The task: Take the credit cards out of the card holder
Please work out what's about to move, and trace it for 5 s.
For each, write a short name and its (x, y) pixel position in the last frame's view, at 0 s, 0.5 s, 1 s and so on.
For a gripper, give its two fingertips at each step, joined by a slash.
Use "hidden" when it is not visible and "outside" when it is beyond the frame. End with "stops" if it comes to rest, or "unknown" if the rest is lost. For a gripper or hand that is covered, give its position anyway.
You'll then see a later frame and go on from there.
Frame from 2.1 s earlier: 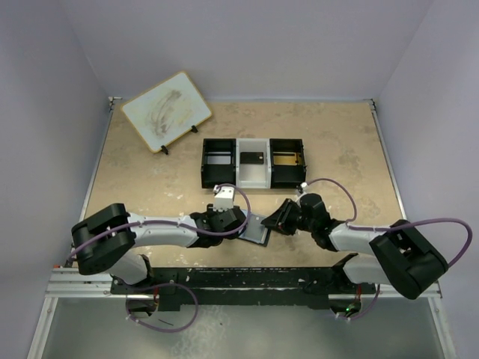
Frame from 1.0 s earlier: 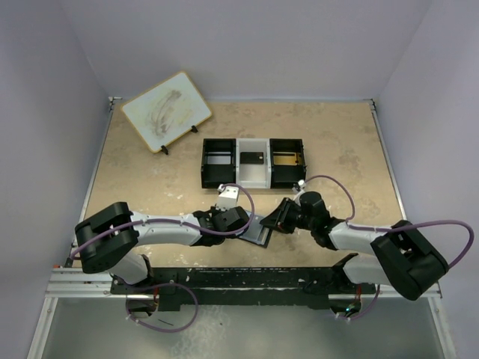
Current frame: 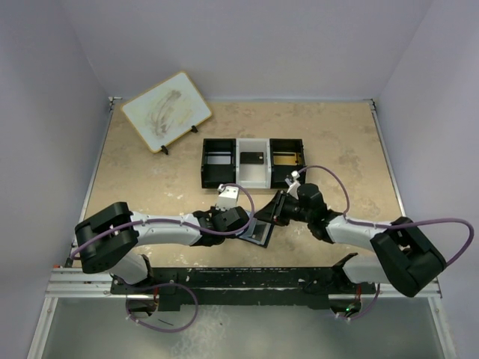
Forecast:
robot's left gripper: (228, 226)/(230, 226) (230, 226)/(232, 226) (225, 221)/(229, 221) (233, 224)/(238, 224) (233, 227)/(236, 227) (236, 224)/(238, 224) (239, 223)/(240, 223) (238, 223)/(239, 223) (238, 223)/(238, 223) (237, 223)/(237, 223) (238, 221)/(240, 221)

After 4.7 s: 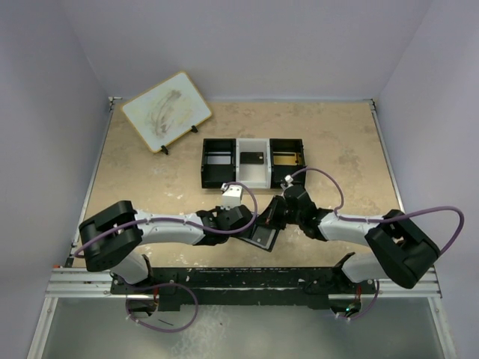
robot's right gripper: (253, 221)/(253, 221) (253, 224)/(253, 224) (253, 224)/(253, 225) (252, 227)/(253, 228) (252, 227)/(252, 227) (256, 231)/(256, 231) (257, 233)/(257, 233) (257, 232)/(257, 232) stops

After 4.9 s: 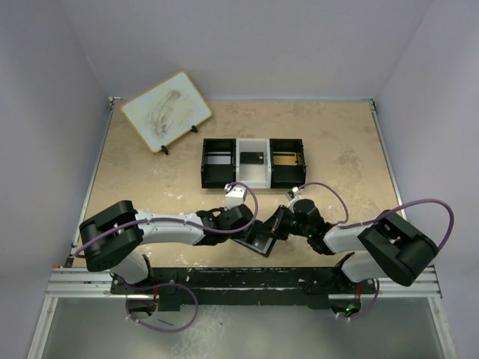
black credit card: (260, 237) (258, 235) (258, 234) (257, 233) (258, 232) (260, 231) (261, 230) (265, 225) stops
robot's left gripper: (242, 227)/(242, 227) (241, 228)/(241, 228) (241, 228)/(241, 228) (241, 228)/(241, 228) (239, 227)/(239, 227) (246, 224)/(247, 224) (251, 227)/(252, 227) (252, 231)/(253, 231) (252, 235)/(254, 236) (244, 230)/(245, 231) (250, 227)/(252, 227)
robot's right gripper: (255, 230)/(255, 230) (254, 230)/(256, 232) (253, 233)/(253, 233) (255, 233)/(255, 233) (257, 233)/(257, 233) (259, 233)/(259, 233) (261, 230)/(261, 230) (264, 227)/(264, 227) stops

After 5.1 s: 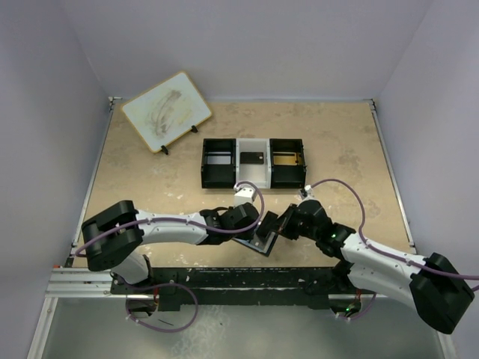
black credit card: (267, 224) (262, 230) (260, 230) (263, 213) (267, 195) (269, 179) (260, 169) (253, 161) hidden hidden hidden
robot's left gripper: (252, 229)/(253, 229) (249, 231)/(250, 231) (249, 231)/(250, 231) (248, 225)/(249, 226) (223, 209)/(236, 209) (165, 179)/(182, 173) (144, 186)/(162, 179) (140, 184)/(159, 175) stops
robot's right gripper: (267, 226)/(267, 226) (260, 231)/(260, 231) (256, 230)/(257, 230) (262, 220)/(262, 220) (272, 202)/(272, 202) (270, 181)/(270, 181) (265, 158)/(265, 158) (257, 155)/(257, 155) (258, 149)/(258, 149) (255, 150)/(255, 150) (255, 153)/(255, 152)

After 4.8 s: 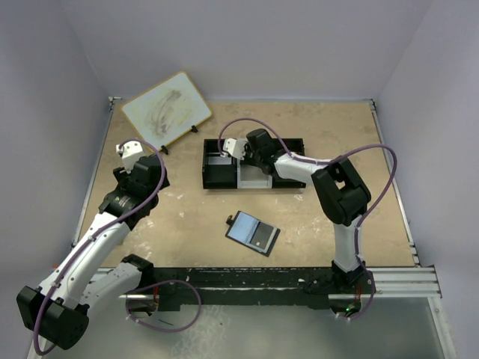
dark grey credit card: (261, 236) (261, 236) (261, 236) (261, 236) (261, 236) (261, 236) (261, 236) (261, 236) (260, 237) (252, 242) (245, 241)
robot's left gripper: (137, 183)/(156, 174) (137, 183)/(156, 174) (137, 183)/(156, 175) (138, 184)/(157, 175) (139, 184)/(158, 176) (150, 188)/(168, 180) (196, 216)/(211, 209) (221, 236)/(236, 231) (231, 239)/(241, 235) (230, 226)/(239, 222) (245, 217)/(254, 215)
robot's right gripper: (255, 152)/(255, 152) (254, 157)/(255, 153) (252, 159)/(254, 153) (251, 159)/(253, 152) (249, 159)/(253, 149) (250, 157)/(263, 149) (261, 212)/(273, 209) (263, 218)/(274, 216) (261, 224)/(270, 223) (256, 237)/(264, 236) (253, 245)/(260, 246)

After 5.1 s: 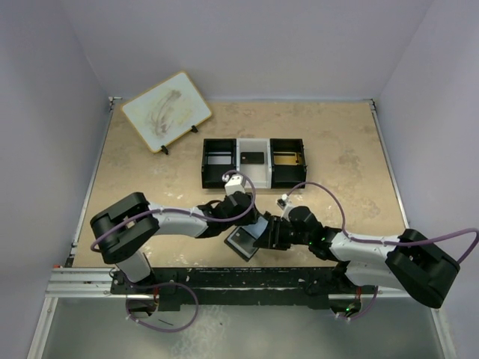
black card holder: (249, 236) (250, 233) (251, 233) (252, 233) (252, 233) (253, 233) (254, 232) (256, 232) (258, 232) stops
dark grey credit card: (243, 241) (244, 239) (245, 239) (247, 238) (249, 238) (249, 238) (251, 237) (252, 237) (254, 236) (257, 234) (257, 233)
robot's left gripper: (250, 214)/(259, 213) (247, 208)/(256, 207) (221, 229)/(231, 226) (237, 235)/(243, 234) stops
robot's right gripper: (253, 244)/(260, 245) (257, 236)/(261, 237) (251, 228)/(254, 228) (251, 232)/(254, 231) (252, 231)/(254, 231) (251, 231)/(254, 231) (253, 231)/(253, 231) (256, 229)/(256, 229) (259, 229)/(259, 229) (261, 227)/(262, 227) (263, 226)/(263, 226)

